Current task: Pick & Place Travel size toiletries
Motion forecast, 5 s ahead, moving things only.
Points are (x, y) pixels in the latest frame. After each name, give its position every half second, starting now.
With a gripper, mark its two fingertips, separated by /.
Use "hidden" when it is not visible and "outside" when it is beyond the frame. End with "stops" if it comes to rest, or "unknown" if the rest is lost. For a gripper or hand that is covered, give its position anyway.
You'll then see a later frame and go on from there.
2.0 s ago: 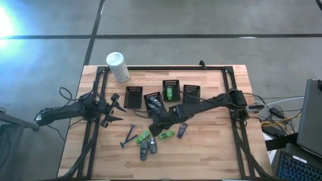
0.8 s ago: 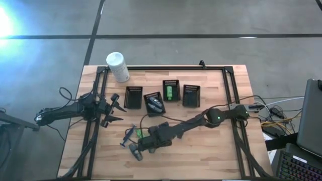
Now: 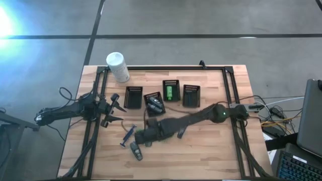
gray toiletry bottle: (148, 138) (151, 125) (153, 113) (156, 106) hidden (156, 106) stops
robot's left gripper: (126, 112)/(123, 119) (126, 112)/(123, 119) (126, 112)/(123, 119) (126, 112)/(123, 119) (126, 112)/(123, 119) (126, 112)/(123, 119) (126, 112)/(123, 119) (126, 112)/(123, 119) (126, 111)/(123, 118) (127, 110)/(125, 111) (125, 111)/(125, 113)
robot's right gripper: (144, 136)/(150, 135) (145, 112)/(151, 111) (149, 106)/(155, 104) (149, 107)/(156, 104) (144, 116)/(153, 112) (141, 143)/(150, 139) (175, 140)/(184, 138) (188, 130)/(196, 130) (190, 132)/(197, 130) (187, 125)/(195, 124) (183, 121)/(190, 121)

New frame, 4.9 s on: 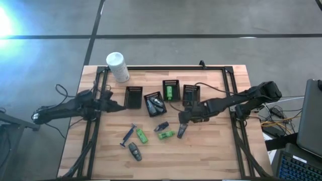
gray toiletry bottle: (135, 151) (135, 151) (135, 151) (135, 151) (135, 151) (136, 151) (139, 142) (151, 106) (155, 105) stops
robot's left gripper: (127, 109)/(125, 109) (125, 125)/(121, 132) (133, 141)/(127, 147) (139, 149)/(130, 155) (141, 150)/(133, 155) (139, 149)/(133, 154) (142, 138)/(138, 143) (153, 101)/(148, 106) (157, 98)/(153, 103) (157, 96)/(152, 103) (150, 91)/(146, 99)
robot's right gripper: (183, 121)/(190, 121) (184, 125)/(191, 124) (185, 130)/(193, 128) (185, 132)/(194, 129) (185, 132)/(193, 129) (185, 133)/(193, 128) (185, 132)/(193, 129) (183, 132)/(191, 129) stops

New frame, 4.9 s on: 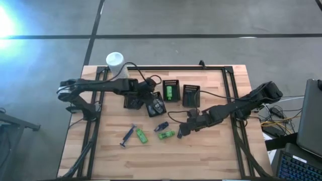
robot's left gripper: (153, 91)/(148, 98) (139, 99)/(138, 109) (126, 119)/(128, 128) (123, 124)/(126, 132) (124, 125)/(127, 133) (125, 125)/(128, 133) (130, 127)/(132, 135) (125, 129)/(130, 135) (130, 134)/(135, 140) (128, 130)/(133, 137) (126, 129)/(131, 134)
robot's right gripper: (182, 131)/(190, 128) (182, 130)/(190, 127) (182, 130)/(191, 128) (184, 132)/(193, 134) (180, 134)/(190, 135) (174, 133)/(183, 134) (175, 134)/(183, 134) (187, 130)/(195, 125) (191, 120)/(198, 113) (191, 118)/(198, 113) (191, 118)/(197, 113)

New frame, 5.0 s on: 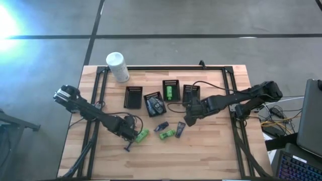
blue disposable razor: hidden hidden (140, 119) (140, 106) (150, 98) (159, 99) (160, 99) (161, 99) (162, 100) (191, 96) (191, 97)
robot's left gripper: (126, 129)/(131, 134) (130, 131)/(130, 131) (140, 124)/(140, 124) (140, 106)/(140, 107) (151, 99)/(151, 99) (160, 100)/(160, 100) (159, 100)/(159, 100) (161, 101)/(161, 102) (161, 99)/(161, 101) (145, 105)/(147, 108) (134, 104)/(136, 108)
robot's right gripper: (191, 118)/(197, 113) (190, 117)/(195, 113) (175, 118)/(179, 114) (160, 111)/(162, 106) (162, 109)/(165, 104) (160, 101)/(163, 97) (160, 98)/(162, 95) (160, 99)/(161, 97) (163, 99)/(163, 99) (186, 93)/(187, 93) (191, 95)/(192, 94)

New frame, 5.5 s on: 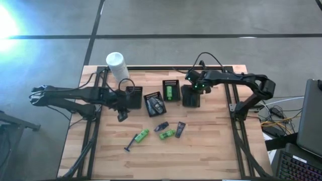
blue disposable razor: (131, 143) (131, 143) (131, 143) hidden hidden hidden hidden hidden (150, 124) (155, 123) (159, 122)
robot's left gripper: (129, 106)/(130, 111) (126, 119)/(128, 123) (125, 138)/(129, 144) (129, 142)/(134, 149) (129, 145)/(135, 150) (130, 146)/(135, 151) (130, 146)/(131, 147) (134, 143)/(135, 144) (151, 120)/(151, 120) (159, 116)/(159, 117) (162, 115)/(162, 116)
robot's right gripper: (188, 96)/(192, 95) (184, 97)/(191, 96) (183, 109)/(192, 105) (183, 112)/(192, 107) (183, 111)/(192, 106) (183, 111)/(191, 106) (184, 110)/(191, 106) (178, 115)/(184, 111) (162, 114)/(164, 109) stops

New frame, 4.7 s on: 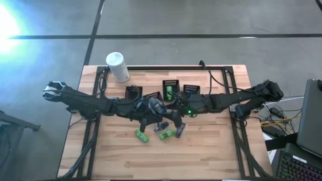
blue disposable razor: (158, 122) (159, 121) (159, 121) (170, 112) (192, 96) (192, 99) (192, 100) (192, 100) (192, 100) (192, 100) hidden
green shampoo bottle: (142, 136) (142, 136) (142, 136) (142, 136) (142, 136) (142, 136) (142, 136) (142, 136) (144, 135) (156, 118) (163, 109)
robot's left gripper: (161, 117)/(161, 117) (162, 115)/(162, 116) (162, 115)/(162, 117) (160, 111)/(161, 116) (144, 113)/(147, 120) (137, 115)/(139, 125) (142, 131)/(137, 139) (145, 131)/(140, 139) (145, 133)/(144, 137) (156, 113)/(157, 118) (166, 104)/(167, 109)
robot's right gripper: (161, 114)/(163, 108) (161, 113)/(163, 109) (162, 111)/(162, 111) (169, 107)/(170, 107) (191, 90)/(191, 90) (190, 94)/(193, 94) (187, 98)/(194, 96) (187, 106)/(196, 102) (185, 114)/(191, 110) (174, 115)/(178, 111) (169, 107)/(176, 106)

